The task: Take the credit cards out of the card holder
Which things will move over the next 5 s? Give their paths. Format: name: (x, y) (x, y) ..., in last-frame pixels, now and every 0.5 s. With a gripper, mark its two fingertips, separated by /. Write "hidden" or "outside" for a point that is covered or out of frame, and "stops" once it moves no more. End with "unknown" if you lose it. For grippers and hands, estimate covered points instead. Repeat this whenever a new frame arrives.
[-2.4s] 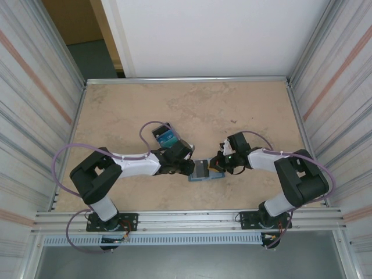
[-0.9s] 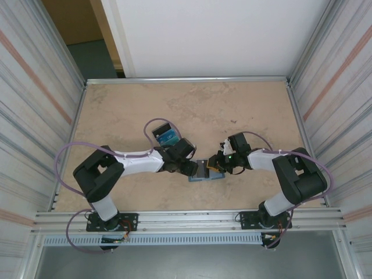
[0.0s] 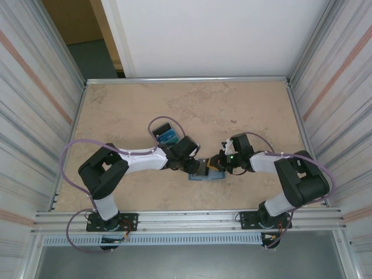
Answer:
first black credit card: (203, 167) (213, 167) (219, 159) (215, 146) (210, 147) (204, 152) (200, 146) (196, 137) (188, 126) stops
robot's left gripper: (189, 163)/(196, 167) (189, 163)/(196, 167) (182, 161)/(194, 166) (179, 134)/(191, 138) (188, 130)/(195, 141) (198, 141)/(199, 148) (200, 148)/(201, 148) (193, 136)/(193, 136) (182, 124)/(182, 124) (179, 121)/(179, 122) (180, 121)/(180, 122)
robot's right gripper: (208, 165)/(208, 165) (217, 164)/(217, 164) (222, 158)/(223, 158) (222, 142)/(222, 142) (209, 141)/(209, 141) (205, 147)/(205, 147) (205, 150)/(206, 149) (210, 142)/(221, 133) (219, 132)/(235, 126) (203, 128)/(209, 124) (192, 131)/(194, 128)

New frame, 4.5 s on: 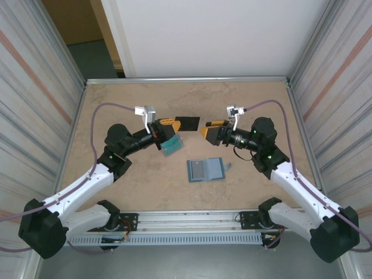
first black credit card: (187, 124) (188, 124) (191, 133) (194, 141) (195, 147) (194, 149) (187, 143) (170, 129) (163, 125) stops
robot's left gripper: (179, 121)/(179, 122) (180, 121)/(180, 122) (179, 120)/(185, 129) (173, 118)/(183, 135) (190, 134)/(194, 145) (195, 144)/(195, 144) (189, 142)/(190, 142) (166, 125)/(166, 125) (161, 123)/(161, 123) (161, 123)/(161, 123) (164, 120)/(164, 120)
robot's right gripper: (202, 128)/(207, 124) (192, 131)/(193, 128) (194, 131)/(194, 131) (199, 146)/(199, 146) (200, 151)/(200, 151) (200, 152)/(200, 152) (200, 154)/(209, 138) (207, 143)/(223, 131) (212, 136)/(231, 127) stops

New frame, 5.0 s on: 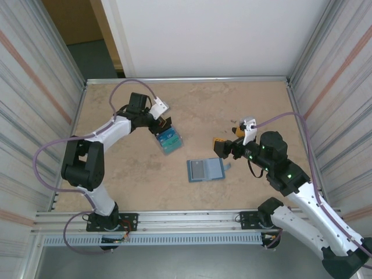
first black credit card: (163, 124) (163, 126) (164, 126) (169, 126) (173, 125) (172, 124) stops
clear stand with blue and teal cards: (168, 138) (168, 138) (169, 137) (173, 136) (176, 135) stops
robot's left gripper: (164, 120)/(164, 120) (163, 123)/(163, 123) (164, 125)/(164, 125) (171, 123)/(171, 124) (175, 121)/(175, 122) (169, 119)/(171, 121) (163, 111)/(172, 122) (146, 123)/(165, 134) (129, 137)/(150, 138) stops
robot's right gripper: (215, 138)/(232, 129) (214, 138)/(232, 129) (214, 136)/(232, 129) (219, 131)/(238, 127) (223, 130)/(243, 129) (222, 131)/(242, 129) (218, 138)/(235, 138) (202, 162)/(214, 159) (196, 170)/(204, 168) (192, 173)/(201, 170) (192, 174)/(200, 171)

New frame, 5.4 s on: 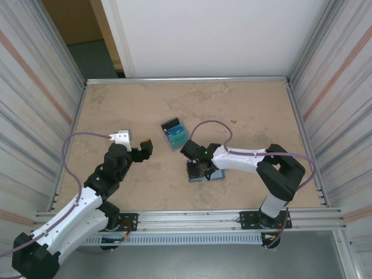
robot's left gripper: (126, 140)/(146, 139) (127, 140)/(148, 139) (132, 137)/(154, 139) (133, 135)/(154, 137) (144, 135)/(165, 140) (156, 151)/(176, 159) (166, 166)/(184, 176) (168, 165)/(186, 174) (169, 161)/(187, 170) stops
robot's right gripper: (192, 173)/(200, 171) (195, 172)/(198, 172) (192, 173)/(195, 172) (195, 167)/(201, 166) (208, 166)/(214, 166) (216, 166)/(220, 165) (208, 163)/(214, 163) (204, 163)/(207, 164) (203, 164)/(205, 164) (202, 166)/(204, 167) (200, 167)/(202, 168)

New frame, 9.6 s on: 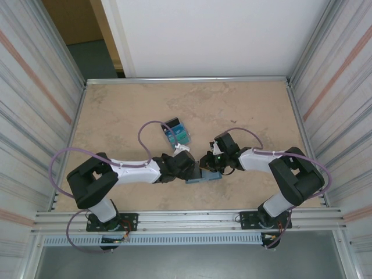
second black credit card: (196, 170) (196, 170) (197, 170) (198, 169) (202, 169) (202, 169) (203, 169) (204, 168) (203, 168) (205, 164) (209, 159)
robot's left gripper: (170, 159)/(188, 166) (170, 159)/(188, 166) (170, 159)/(189, 166) (170, 159)/(189, 166) (170, 158)/(188, 166) (175, 154)/(193, 163) (177, 156)/(194, 167) (177, 157)/(194, 167) (178, 157)/(196, 166) (178, 157)/(196, 166) (174, 159)/(192, 168)
robot's right gripper: (199, 166)/(201, 166) (201, 165)/(201, 166) (201, 165)/(202, 165) (203, 165)/(203, 165) (207, 165)/(207, 165) (207, 165)/(207, 165) (207, 165)/(208, 165) (209, 163)/(209, 164) (206, 162)/(207, 163) (206, 163)/(206, 163) (213, 161)/(213, 161)

